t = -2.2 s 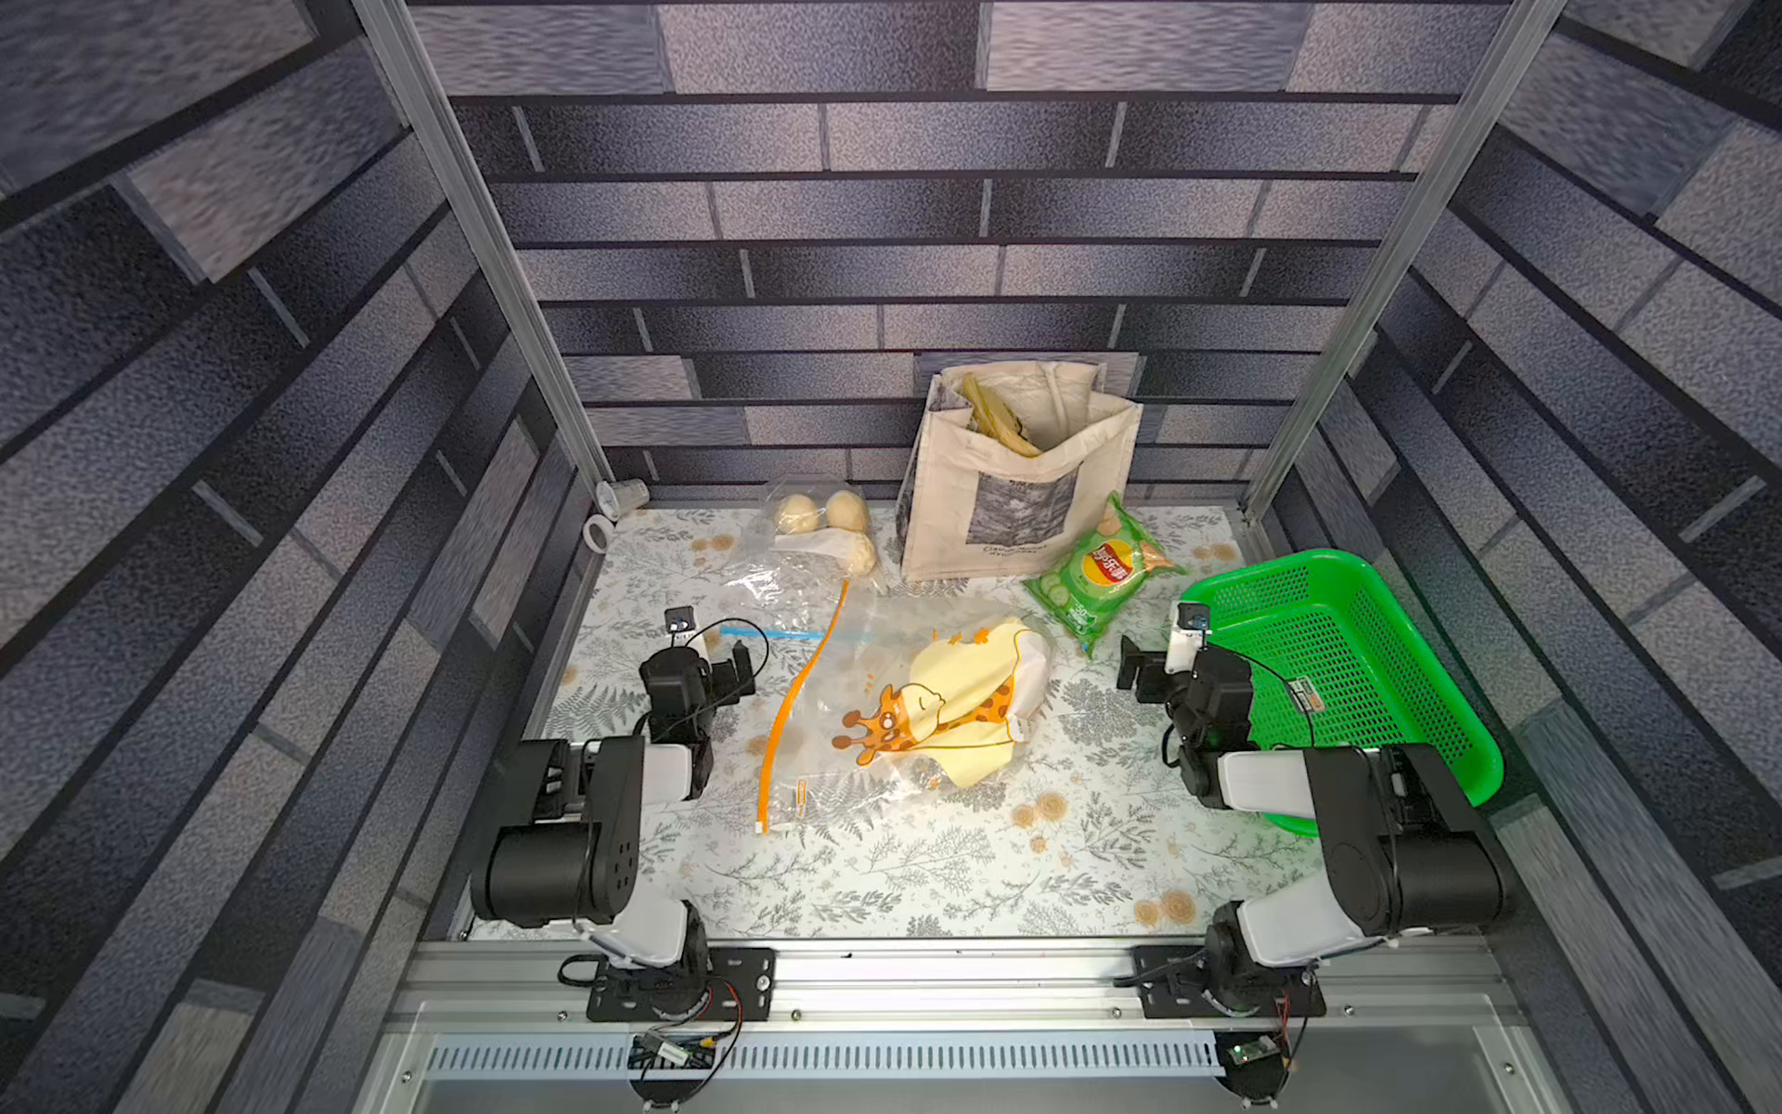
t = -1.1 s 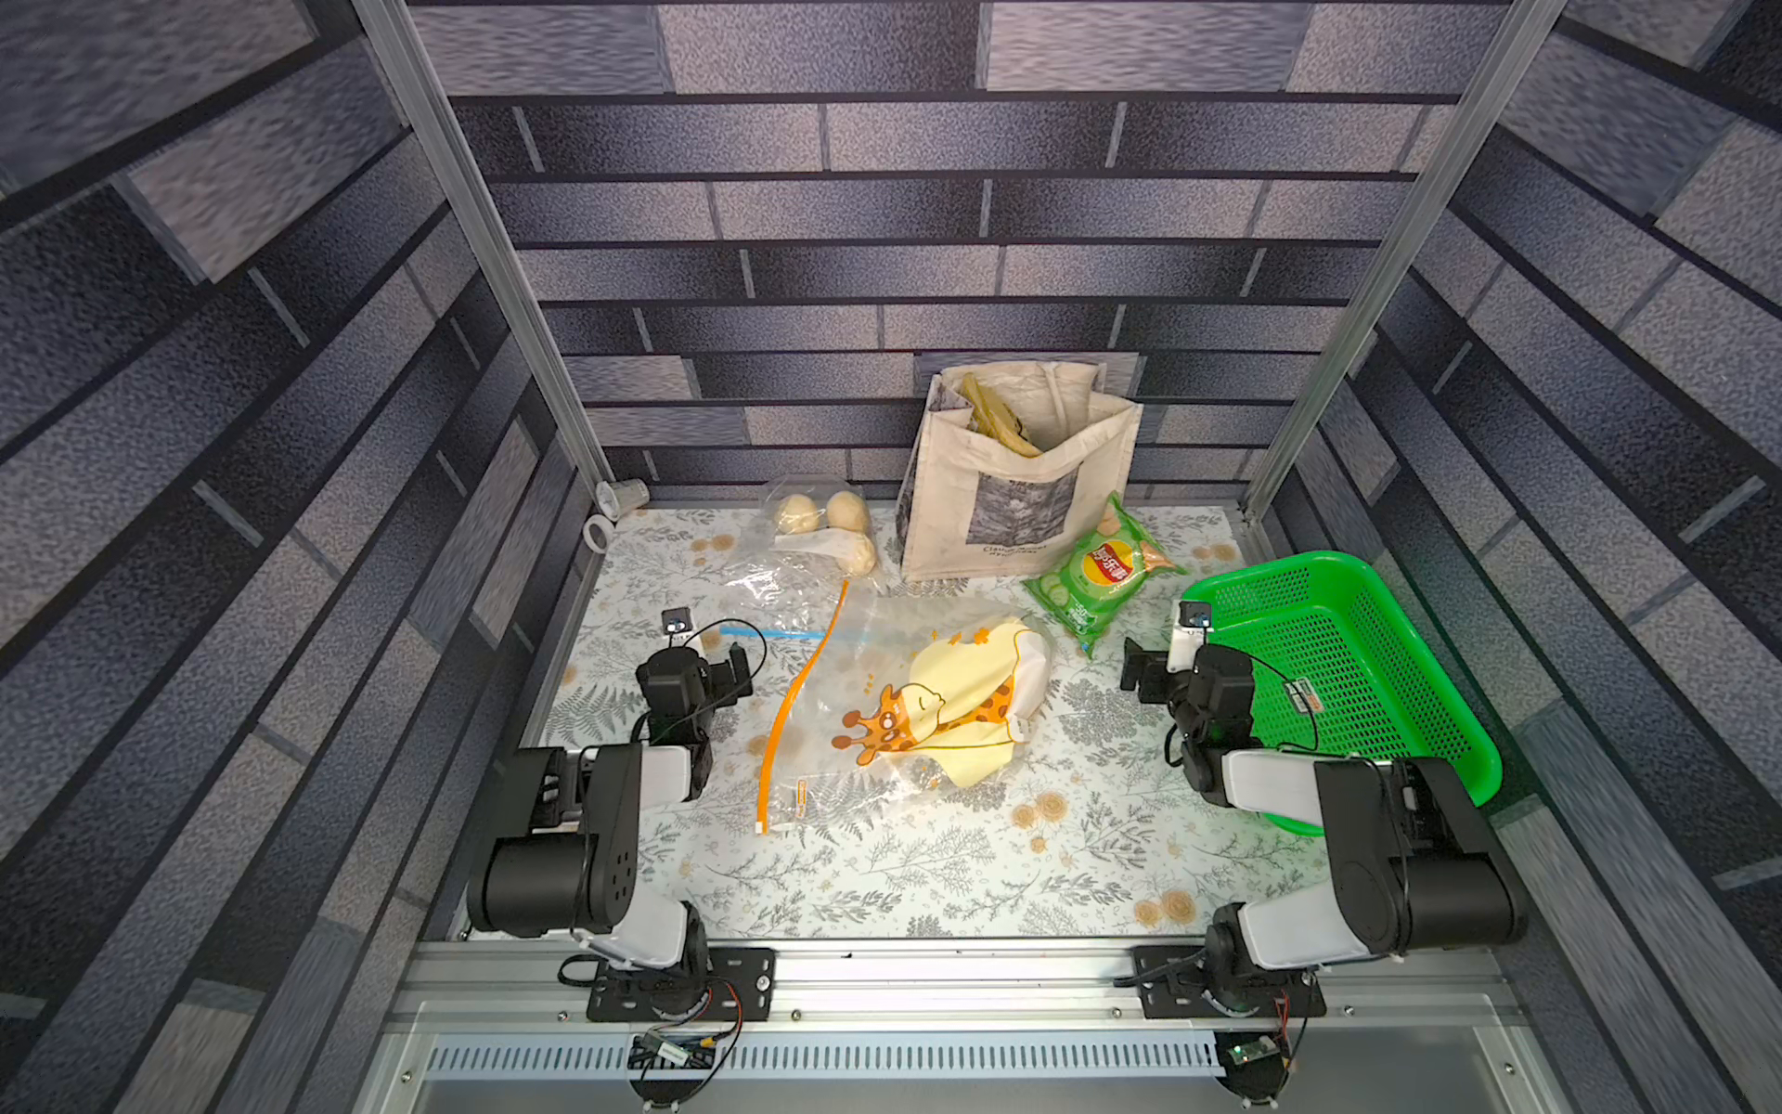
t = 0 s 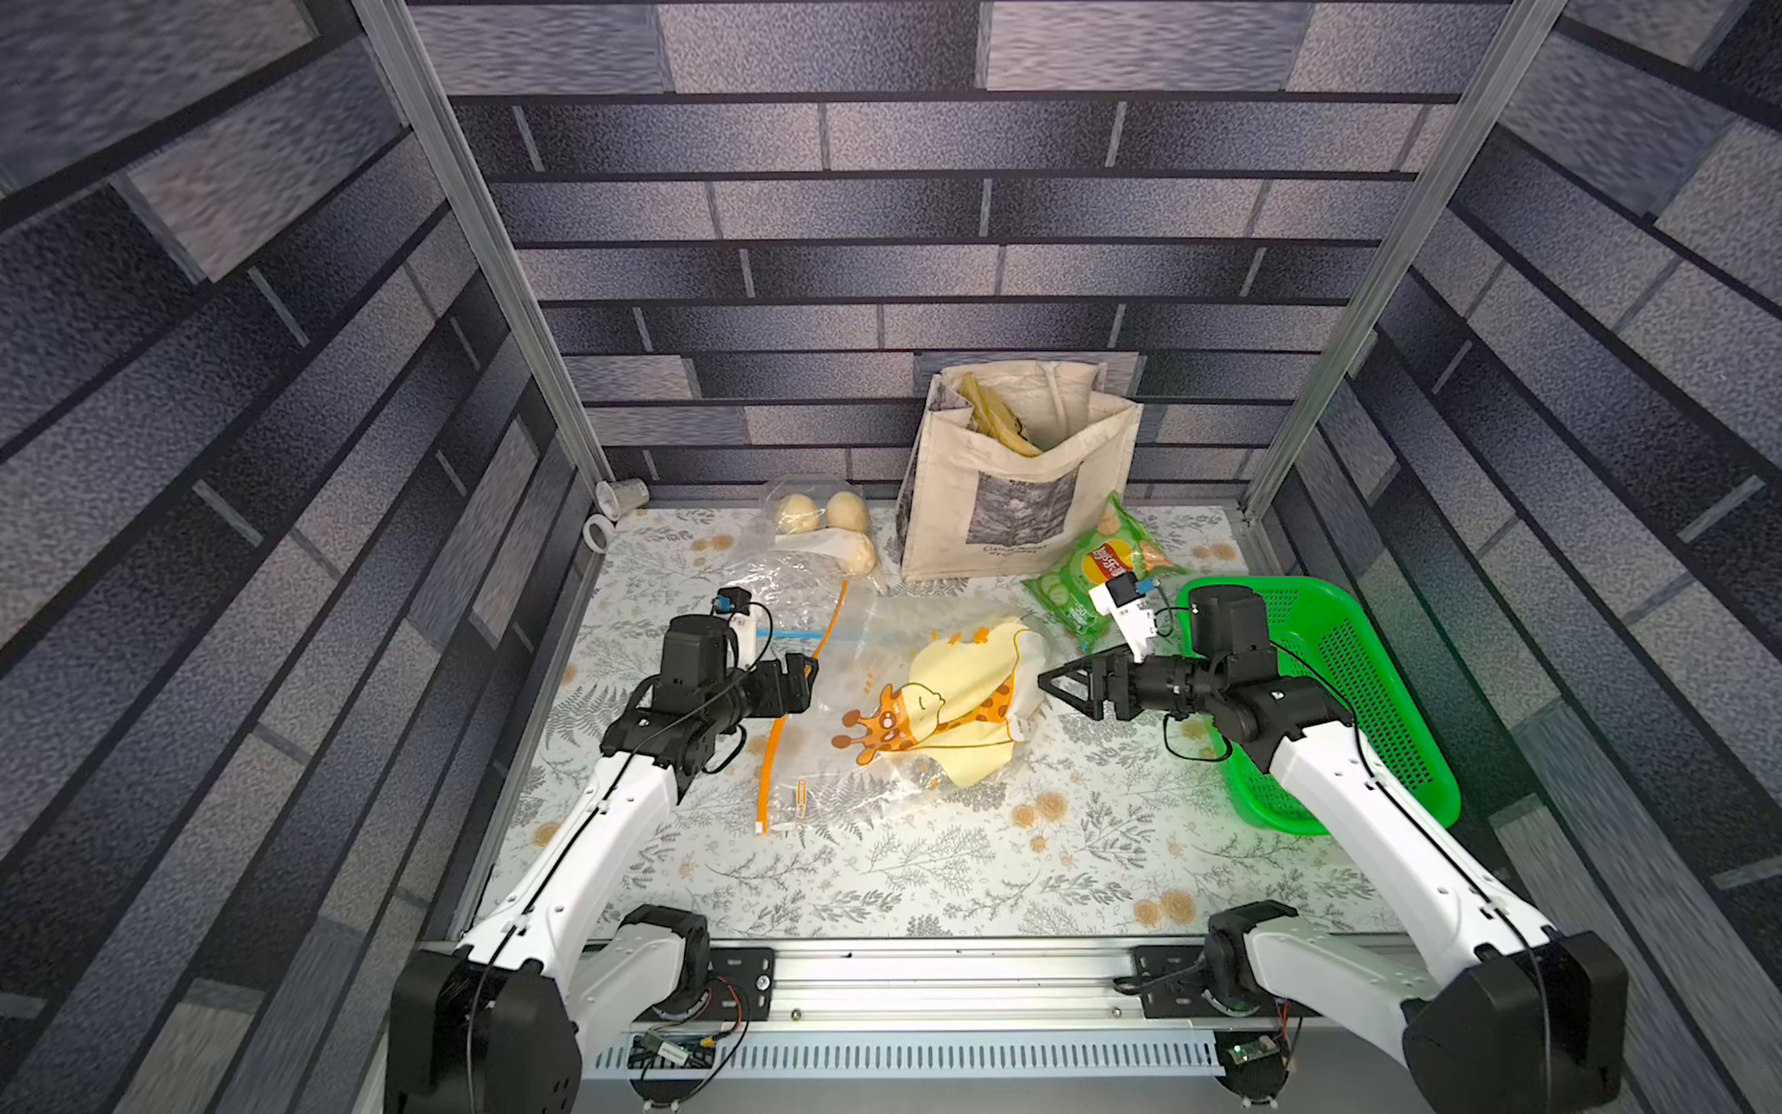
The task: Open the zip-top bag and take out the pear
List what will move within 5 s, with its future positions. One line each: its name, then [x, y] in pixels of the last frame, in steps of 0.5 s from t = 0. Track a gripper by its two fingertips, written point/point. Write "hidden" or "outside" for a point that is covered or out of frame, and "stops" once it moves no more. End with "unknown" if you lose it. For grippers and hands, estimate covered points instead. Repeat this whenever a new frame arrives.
clear zip-top bag with orange zipper and giraffe print: [905, 702] [911, 704] [922, 707] [916, 710] [916, 710] [922, 710] [910, 639] [899, 568] [915, 554] [935, 608] [940, 608]
robot's left gripper: [757, 668]/[816, 666] [788, 688]/[841, 687] [833, 692]/[852, 695] [819, 654]/[851, 661] [782, 665]/[828, 659] [835, 683]/[858, 683] [865, 662]/[866, 662] [858, 453]/[859, 453] [959, 482]/[959, 483] [956, 589]/[957, 589] [960, 588]/[961, 589]
robot's right gripper: [1040, 680]/[1064, 671] [1021, 699]/[1039, 684] [1011, 701]/[1028, 682] [1006, 684]/[1025, 664] [1002, 669]/[1018, 645] [994, 666]/[1008, 645] [996, 622]/[1014, 587] [1001, 582]/[1033, 549] [1037, 580]/[1081, 547] [1042, 630]/[1070, 591] [1029, 606]/[1045, 579]

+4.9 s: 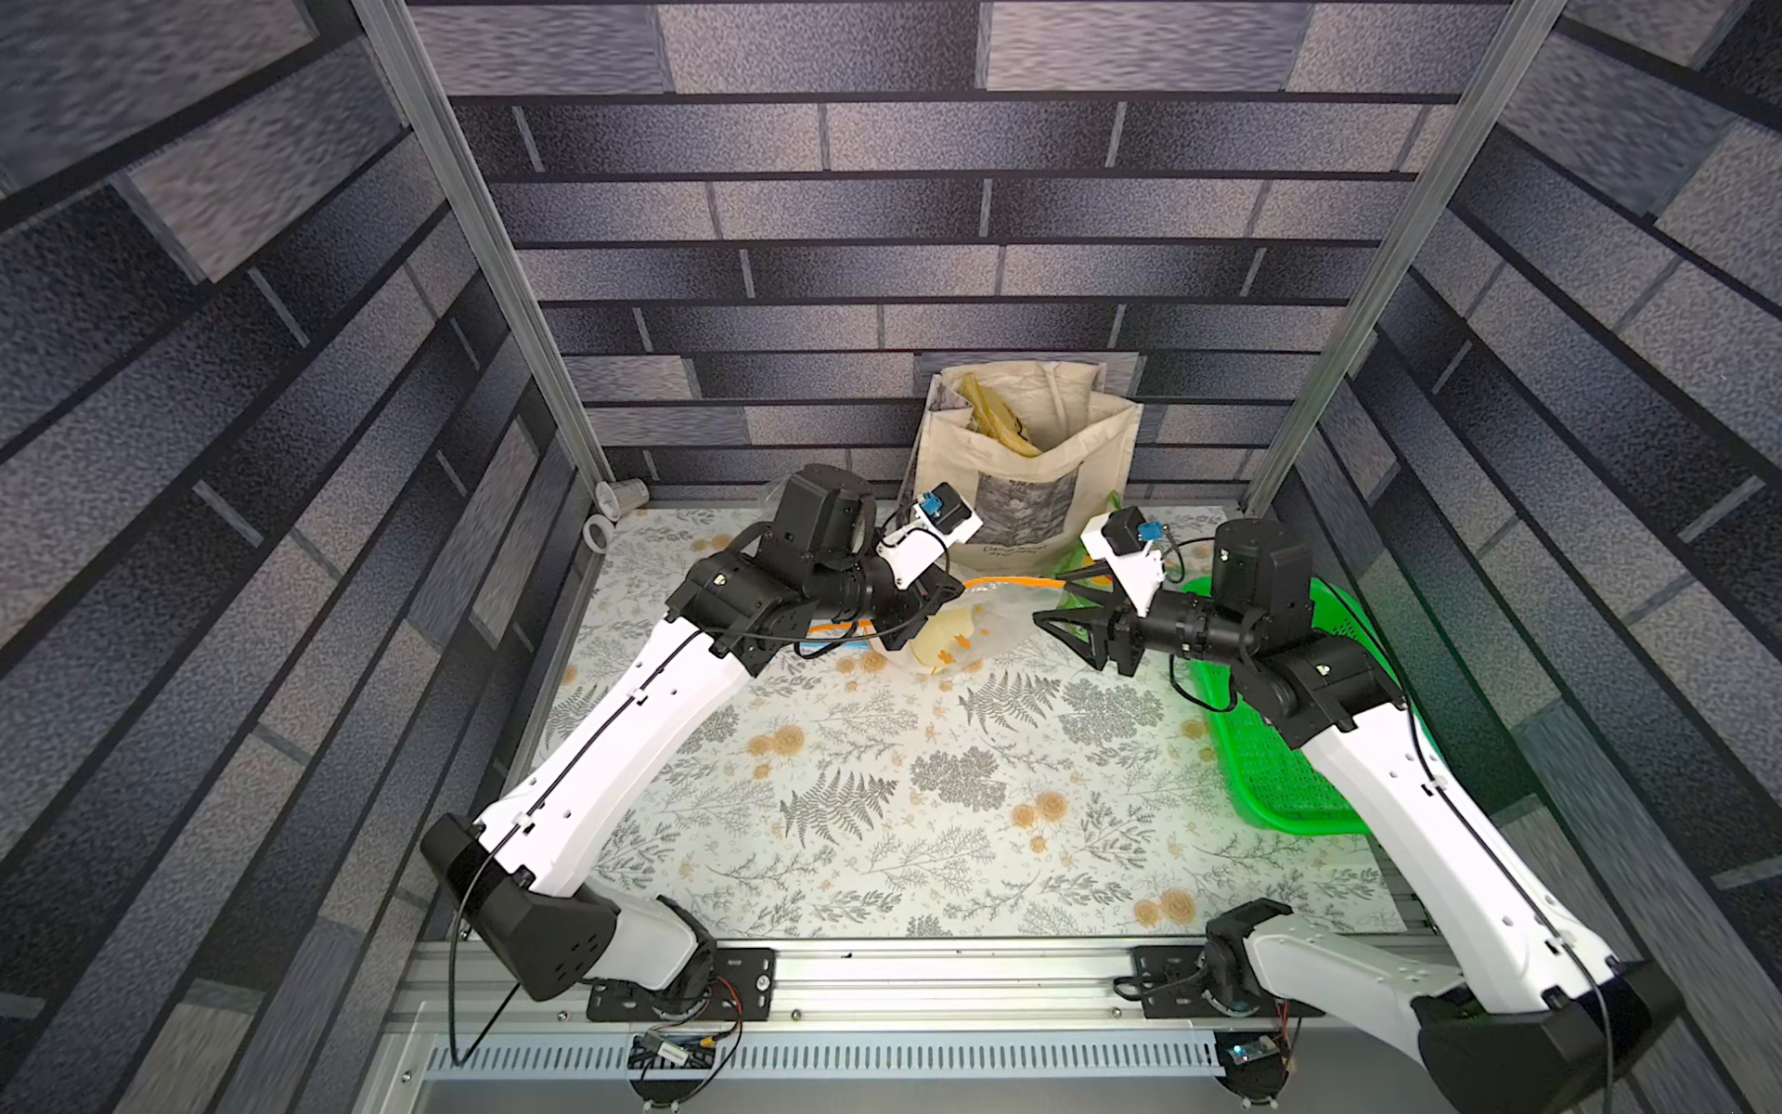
clear zip-top bag with orange zipper and giraffe print: [938, 610] [944, 602] [919, 582] [923, 573] [919, 571] [919, 571] [921, 571] [916, 583] [904, 609] stops
robot's left gripper: [960, 590]/[961, 591] [908, 536]/[942, 573] [756, 530]/[814, 575] [763, 598]/[807, 648] [758, 549]/[802, 594] [802, 550]/[819, 574] [801, 552]/[804, 556] [811, 528]/[811, 528] [831, 498]/[831, 499] [845, 521]/[845, 521] [847, 531]/[848, 531]
robot's right gripper: [1034, 618]/[1054, 584] [1023, 569]/[1024, 568] [1037, 511]/[1038, 511] [1054, 495]/[1055, 495] [1045, 497]/[1046, 497] [1045, 497]/[1046, 497] [1054, 494]/[1055, 493] [1053, 517]/[1076, 494] [999, 489]/[1018, 439] [894, 520]/[905, 480] [857, 530]/[861, 502]

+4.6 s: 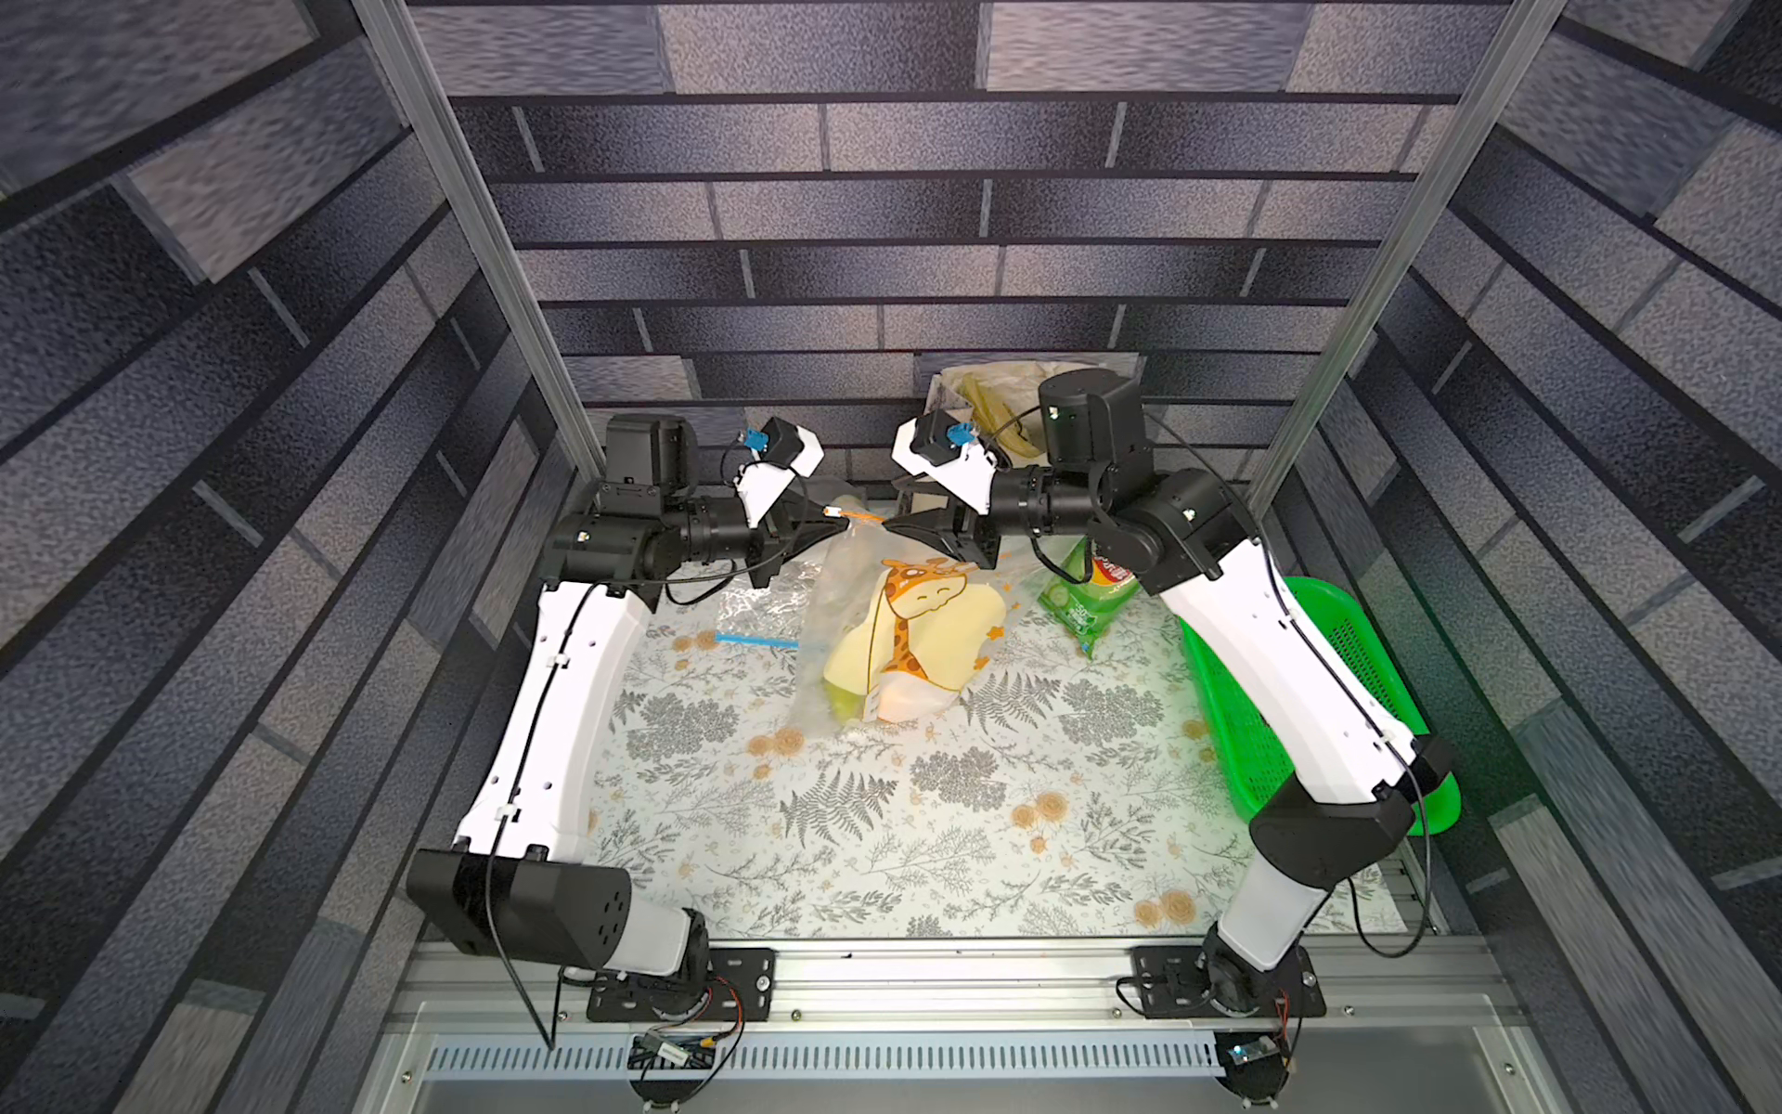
clear zip-top bag with orange zipper and giraffe print: [905, 618] [905, 618] [905, 618] [903, 618] [900, 617] [901, 614] [893, 605] [878, 592] [862, 580] [835, 556] [767, 551]
green pear: [846, 696] [846, 696] [846, 696] [846, 696] [845, 696] [845, 700] [841, 697] [832, 689] [820, 681] [785, 660] [682, 609]
robot's left gripper: [848, 523]/[848, 523] [847, 532]/[847, 532] [847, 534]/[847, 535] [845, 535]/[845, 536] [838, 531]/[838, 532] [833, 531]/[833, 532] [809, 520]/[810, 521] [748, 488]/[748, 488] [716, 476]/[717, 476] [740, 456]/[740, 456] [642, 360]/[643, 361]
robot's right gripper: [885, 525]/[894, 487] [852, 528]/[856, 501] [824, 543]/[827, 521] [825, 535]/[826, 526] [829, 526]/[830, 518] [857, 525]/[858, 518] [911, 500]/[913, 493] [1000, 484]/[1003, 478] [1027, 475]/[1031, 470] [1018, 494]/[1051, 464] [1029, 508]/[1061, 488]

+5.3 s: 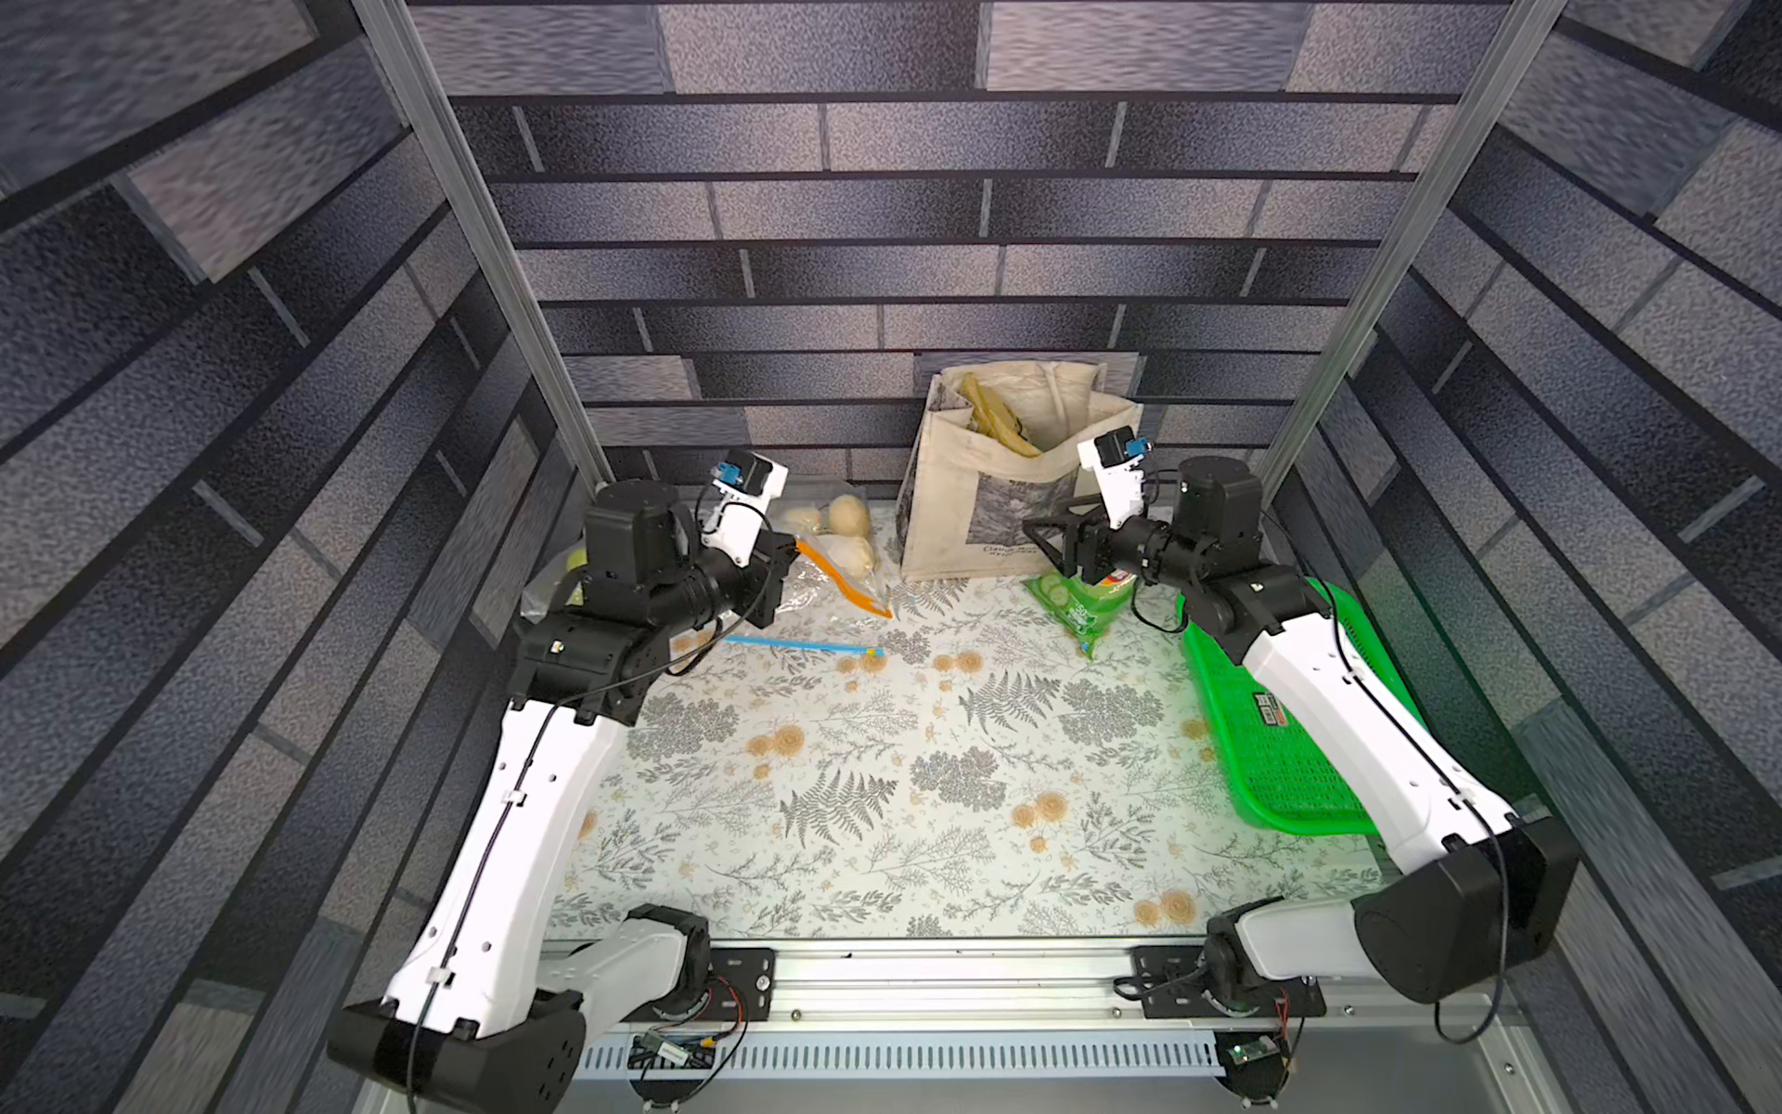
clear zip-top bag with orange zipper and giraffe print: [702, 585] [790, 687] [848, 719] stops
green pear: [576, 571] [704, 712] [734, 747] stops
robot's left gripper: [797, 539]/[797, 540] [885, 650]/[898, 664] [859, 640]/[899, 686] [915, 652]/[950, 670] [918, 673]/[952, 682] [916, 684]/[951, 693] [914, 686]/[949, 695] [913, 687]/[948, 696] [918, 666]/[952, 675] [933, 629]/[964, 631] [948, 638]/[971, 638]
robot's right gripper: [1026, 524]/[1057, 506] [1019, 551]/[1048, 541] [1028, 645]/[1054, 650] [1029, 676]/[1046, 683] [1011, 686]/[1022, 692] [1003, 687]/[1012, 692] [994, 671]/[1002, 676] [988, 671]/[994, 674] [983, 655]/[983, 656] [961, 656]/[961, 656] [960, 652]/[960, 652]

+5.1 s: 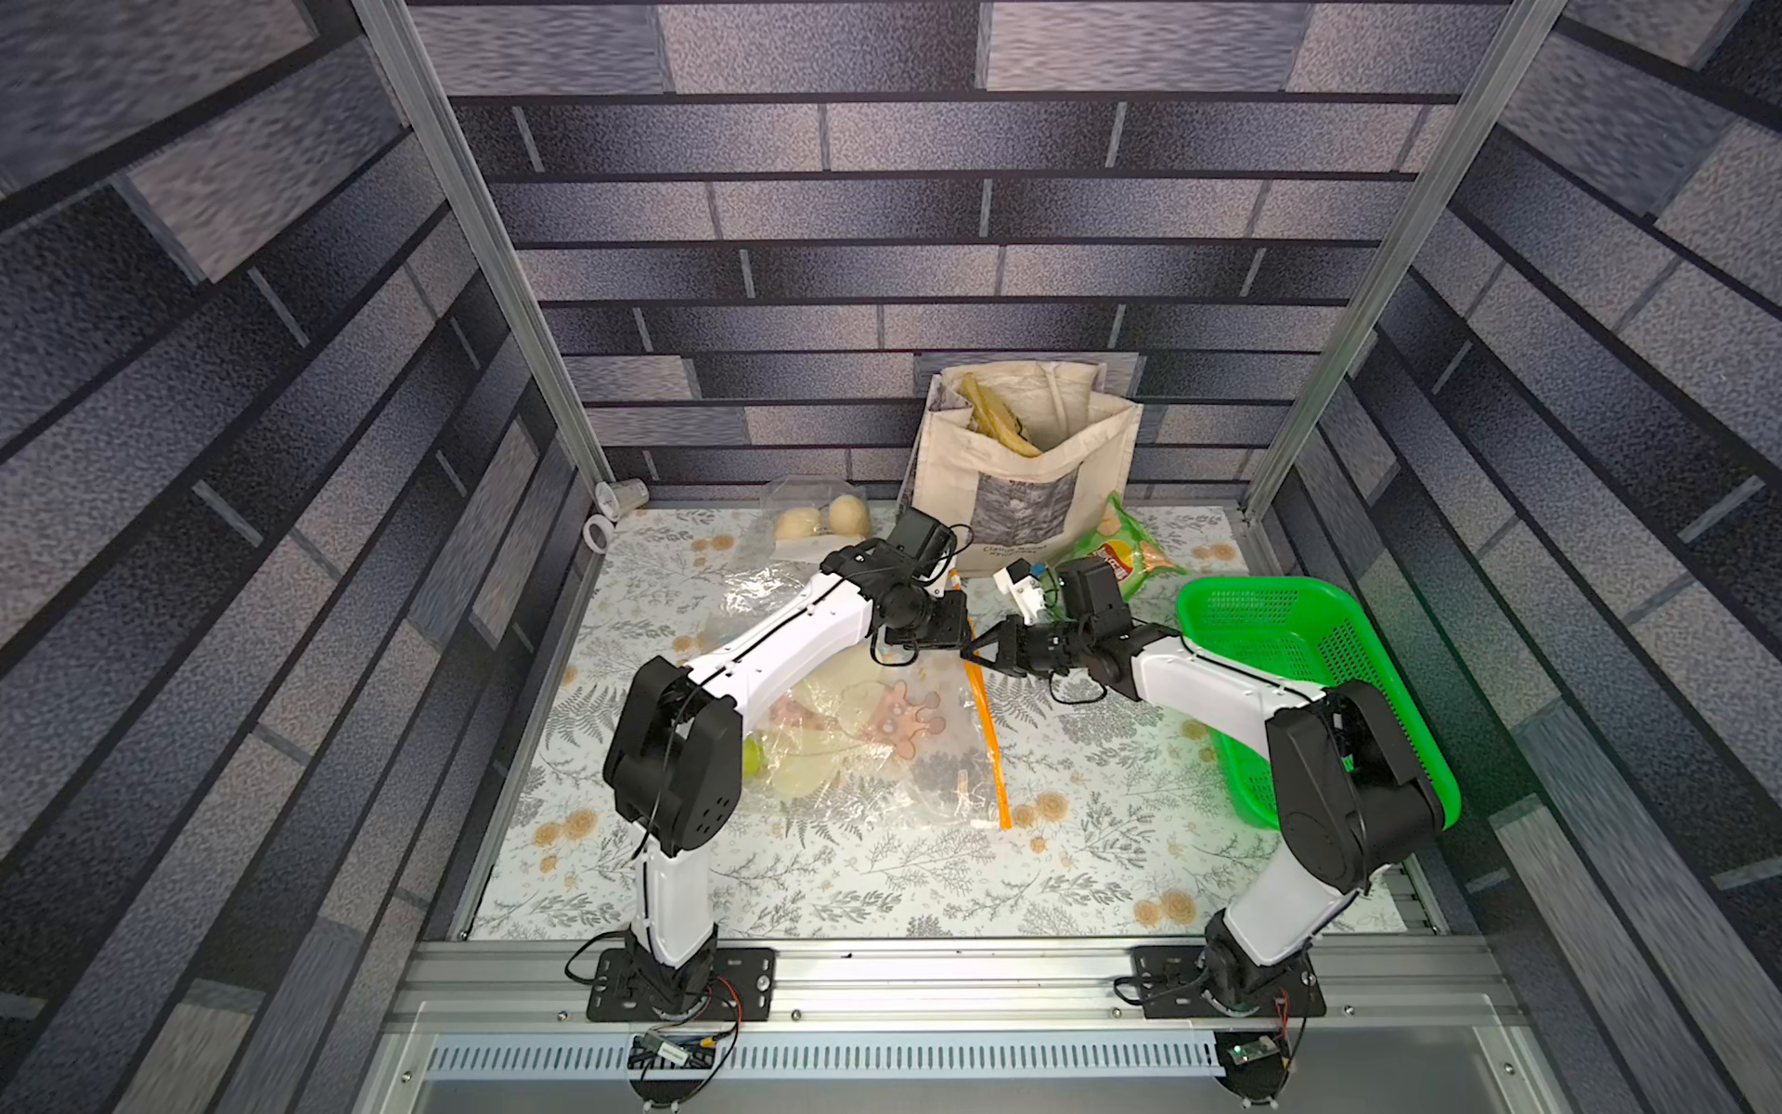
robot's left gripper: [947, 638]/[970, 638] [958, 642]/[961, 641] [952, 643]/[953, 643] [948, 642]/[949, 642] [945, 633]/[946, 633] [936, 618]/[936, 618] [944, 616]/[945, 616] [958, 613]/[958, 613] [965, 608]/[966, 609] [962, 609]/[972, 611] [906, 602]/[932, 603]
robot's right gripper: [960, 653]/[960, 653] [959, 658]/[960, 658] [973, 642]/[992, 647] [971, 672]/[986, 679] [969, 677]/[970, 678] [996, 670]/[997, 670] [1005, 656]/[1027, 659] [1011, 649]/[1039, 649] [968, 678]/[988, 680] [952, 670]/[956, 671] [961, 669]/[963, 669]

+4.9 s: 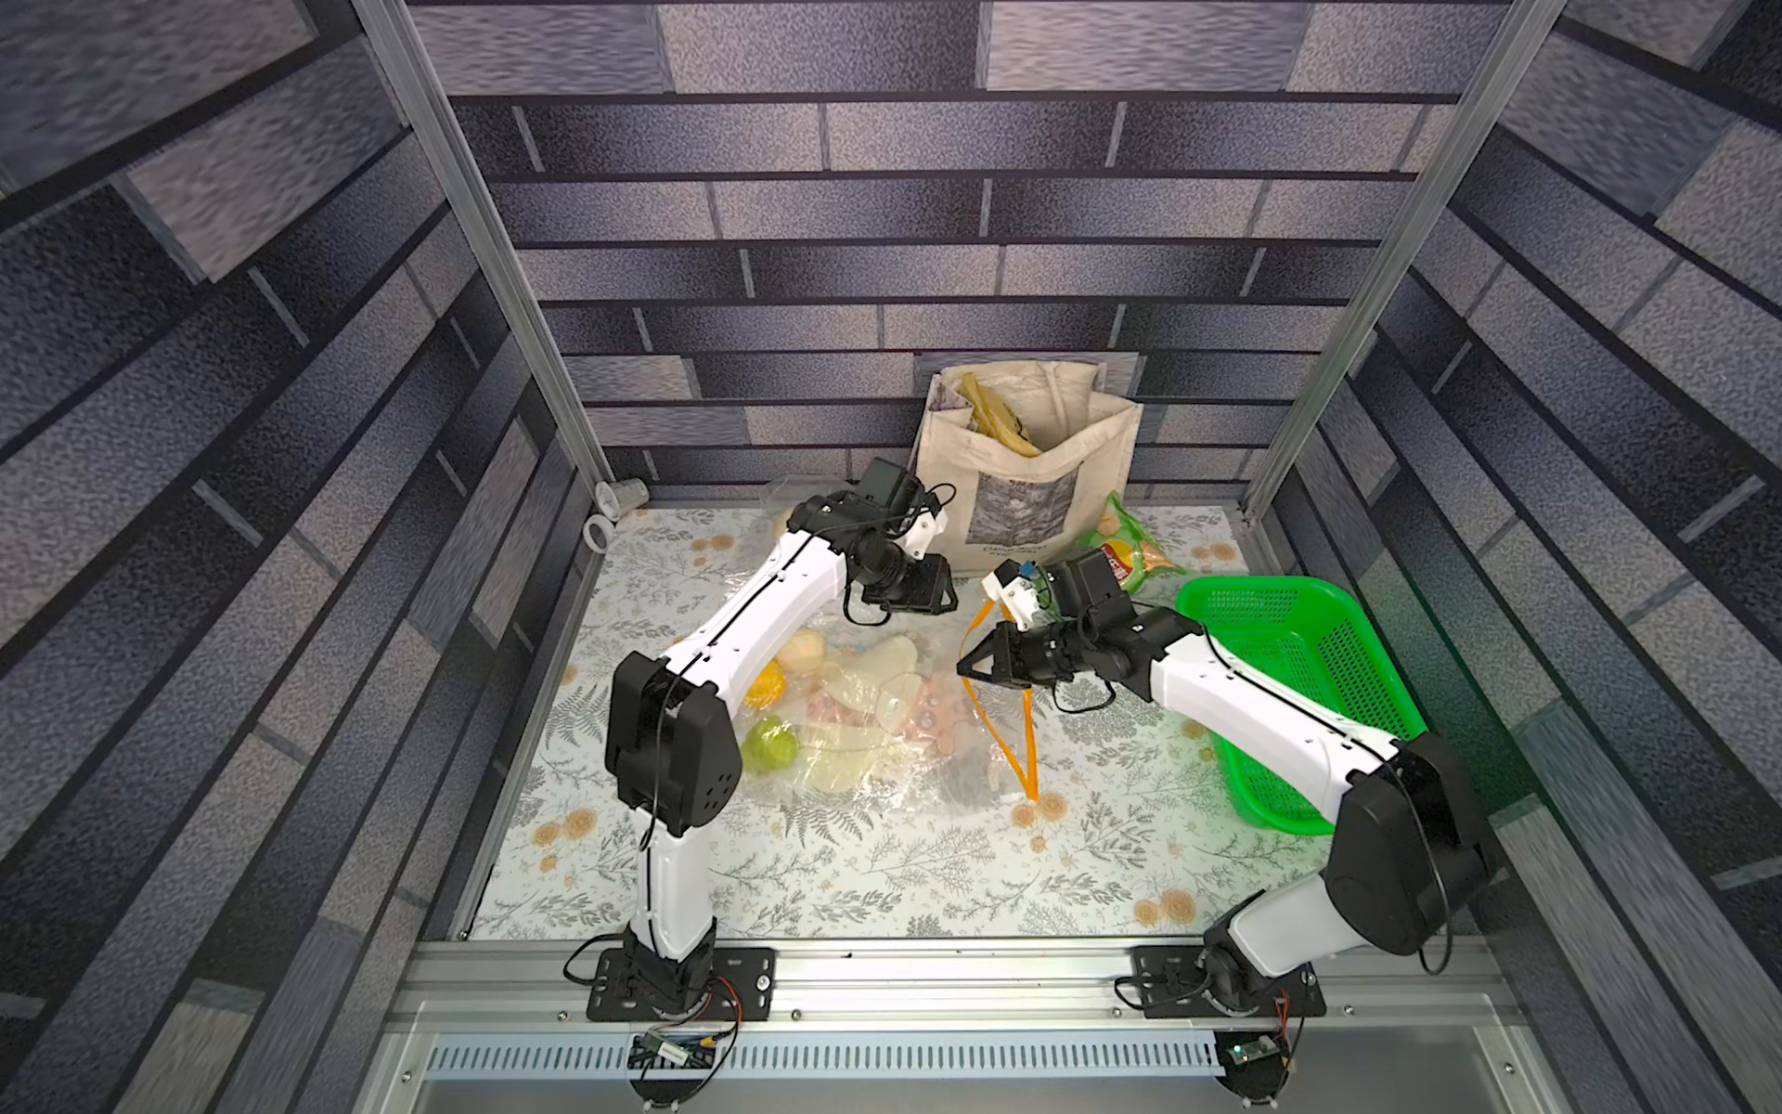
green pear: [771, 746] [766, 749] [766, 749] [766, 749] [761, 745] [798, 728] [863, 733] [874, 735] [894, 735] [877, 738] [908, 735]
orange fruit: [763, 682] [760, 682] [760, 682] [760, 682] [762, 678] [787, 657] [798, 654] [807, 653] [819, 657] [819, 652] [835, 657]
pale round fruit: [802, 652] [799, 652] [799, 652] [799, 652] [797, 647] [825, 651] [839, 656] [854, 672] [866, 688] [855, 693] [872, 699]
robot's left gripper: [928, 602]/[954, 604] [799, 630]/[834, 625] [731, 675]/[771, 662] [720, 684]/[764, 673] [749, 685]/[750, 685] [774, 614]/[775, 613] [765, 619]/[766, 619] [788, 606]/[789, 606] [787, 608]/[788, 608] [804, 584]/[805, 584] [789, 604]/[790, 604]

